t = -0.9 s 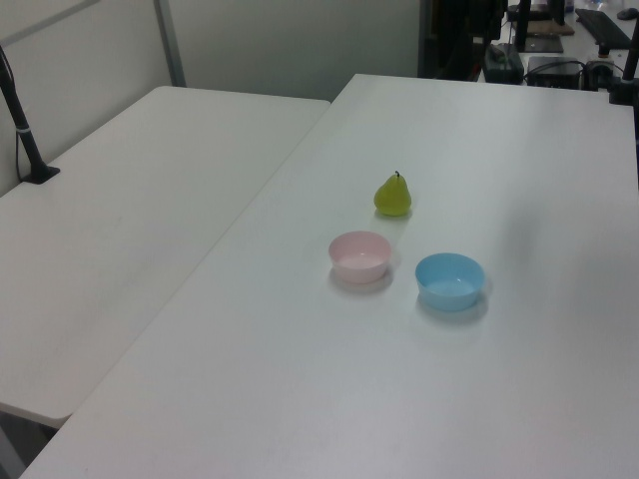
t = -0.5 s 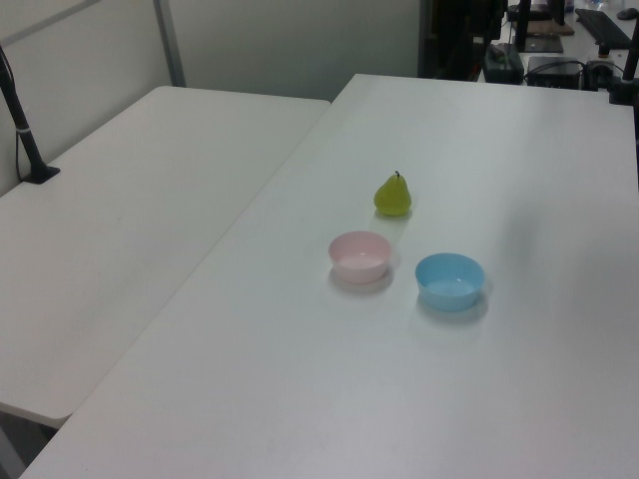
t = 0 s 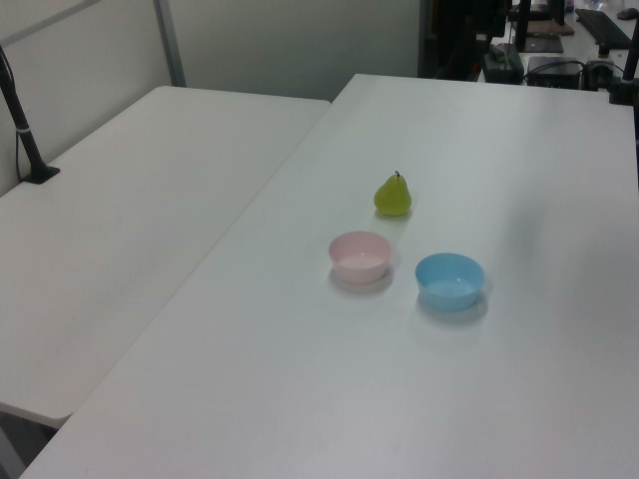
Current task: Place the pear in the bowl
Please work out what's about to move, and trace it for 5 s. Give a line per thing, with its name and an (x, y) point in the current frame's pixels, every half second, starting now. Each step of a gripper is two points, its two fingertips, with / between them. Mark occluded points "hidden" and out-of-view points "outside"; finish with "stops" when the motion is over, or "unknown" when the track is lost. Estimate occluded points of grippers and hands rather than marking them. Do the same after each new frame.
green pear: (392, 197) (392, 197) (392, 197) (392, 197) (392, 197) (392, 197) (385, 181) (373, 171) (362, 206) (352, 243) (355, 250)
gripper: (498, 39)/(483, 54) (494, 43)/(479, 56) (466, 75)/(454, 87) (420, 130)/(408, 146) (406, 169)/(396, 189) (404, 192)/(397, 212) (398, 189)/(392, 204) (386, 160)/(380, 175) (371, 198)/(367, 216) (365, 242)/(361, 262) (359, 203)/(349, 231)

